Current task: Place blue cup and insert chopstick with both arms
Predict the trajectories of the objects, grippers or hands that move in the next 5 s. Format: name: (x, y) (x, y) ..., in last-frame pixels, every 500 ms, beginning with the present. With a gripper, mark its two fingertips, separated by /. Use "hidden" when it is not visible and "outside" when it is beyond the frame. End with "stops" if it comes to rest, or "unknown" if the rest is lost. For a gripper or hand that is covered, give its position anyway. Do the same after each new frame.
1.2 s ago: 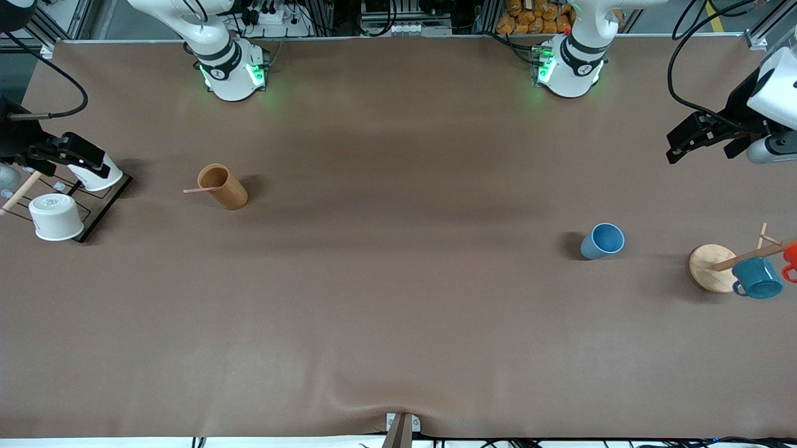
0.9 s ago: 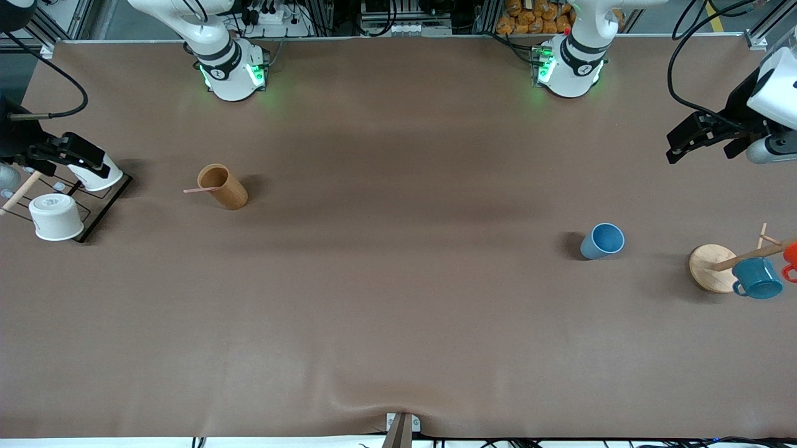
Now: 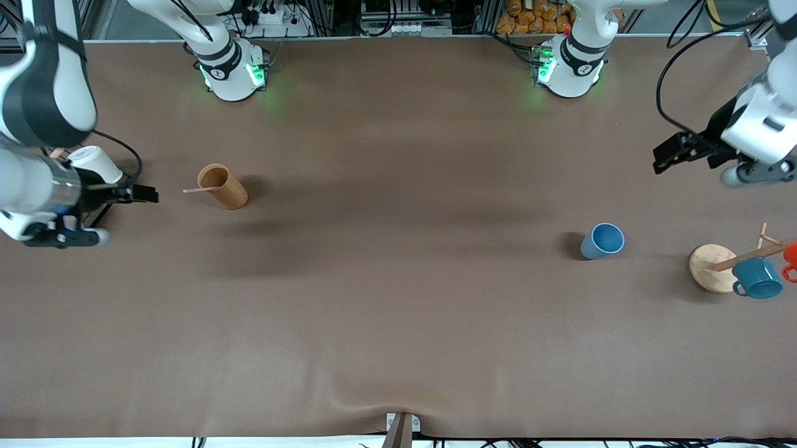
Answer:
blue plastic cup: (603, 241) (603, 241) (603, 241) (602, 241) (601, 242) (553, 237) (471, 211) (416, 193) (399, 187) stops
pink chopstick: (208, 189) (208, 189) (208, 189) (208, 187) (208, 185) (193, 171) (195, 170) (216, 176) (250, 180) (279, 180) (315, 179)
robot's left gripper: (658, 170)/(707, 164) (629, 209)/(671, 203) (607, 231)/(643, 225) (609, 238)/(634, 234) (613, 240)/(617, 239) (573, 240)/(575, 240) (483, 208)/(484, 208) (424, 186)/(425, 185) (409, 180)/(411, 180) (404, 185)/(426, 178) (431, 184)/(467, 167)
robot's right gripper: (113, 198)/(155, 197) (149, 197)/(183, 198) (173, 191)/(193, 192) (186, 190)/(191, 191) (186, 186)/(190, 186) (163, 168)/(167, 168) (154, 166)/(158, 166) (181, 170)/(185, 171) (219, 176)/(223, 178) (246, 175)/(249, 177) (293, 175)/(296, 177)

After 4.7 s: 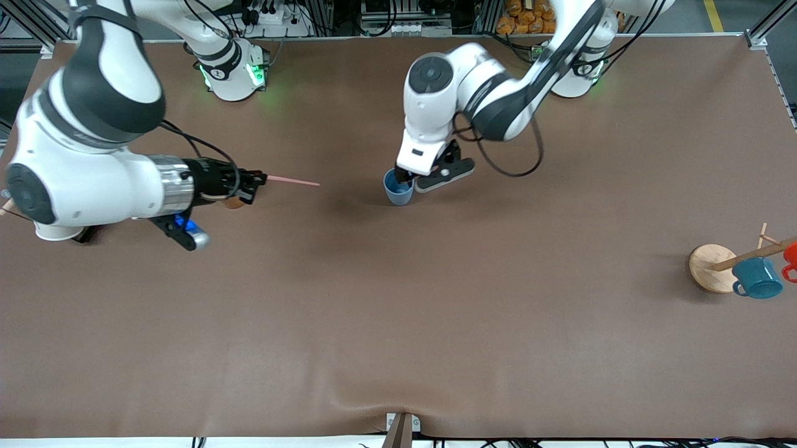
pink chopstick: (290, 180) (335, 178) (370, 175) (385, 181) (387, 188) stops
robot's left gripper: (409, 183)/(441, 170) (457, 194)/(494, 175) (526, 201)/(569, 184) (577, 203)/(624, 188) (627, 195)/(678, 186) (674, 175)/(730, 170) (687, 167)/(743, 165) (683, 163)/(740, 162) (675, 162)/(729, 162) stops
robot's right gripper: (262, 176)/(265, 178) (322, 172)/(325, 174) (355, 169)/(357, 171) (373, 164)/(376, 167) (345, 156)/(367, 180) (250, 164)/(283, 189) (155, 189)/(194, 202) (87, 190)/(130, 193) (54, 161)/(95, 161) (59, 154)/(102, 152) (48, 155)/(97, 152)

